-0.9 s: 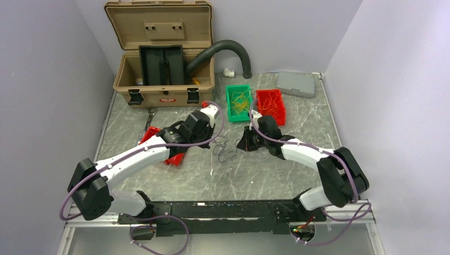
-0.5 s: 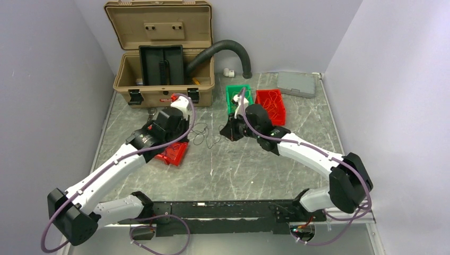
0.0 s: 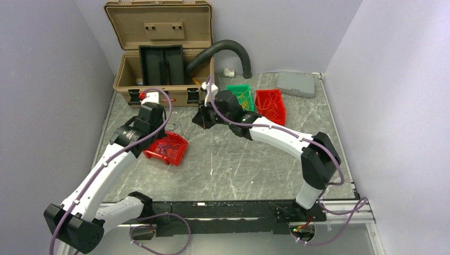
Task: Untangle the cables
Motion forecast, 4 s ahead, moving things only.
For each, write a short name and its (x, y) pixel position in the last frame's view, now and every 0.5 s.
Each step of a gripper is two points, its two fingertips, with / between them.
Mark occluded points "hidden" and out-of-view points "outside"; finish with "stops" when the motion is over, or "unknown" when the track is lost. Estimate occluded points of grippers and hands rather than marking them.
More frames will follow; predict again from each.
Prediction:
thin dark purple cable: (179, 132) (166, 148) (165, 149) (165, 149) (165, 149) (165, 149) (165, 149) hidden (165, 149)
robot's left gripper: (159, 130)/(159, 130) (144, 137)/(144, 137) (146, 143)/(146, 143) (150, 145)/(152, 144) (137, 140)/(158, 132) (146, 135)/(166, 129) (177, 128)/(197, 129) (144, 133)/(165, 133) (138, 126)/(159, 125)
robot's right gripper: (192, 121)/(192, 121) (171, 131)/(171, 131) (166, 141)/(166, 141) (165, 148)/(166, 148) (158, 144)/(171, 135) (191, 134)/(206, 126) (266, 113)/(282, 117) (281, 126)/(301, 129) (286, 127)/(305, 130)

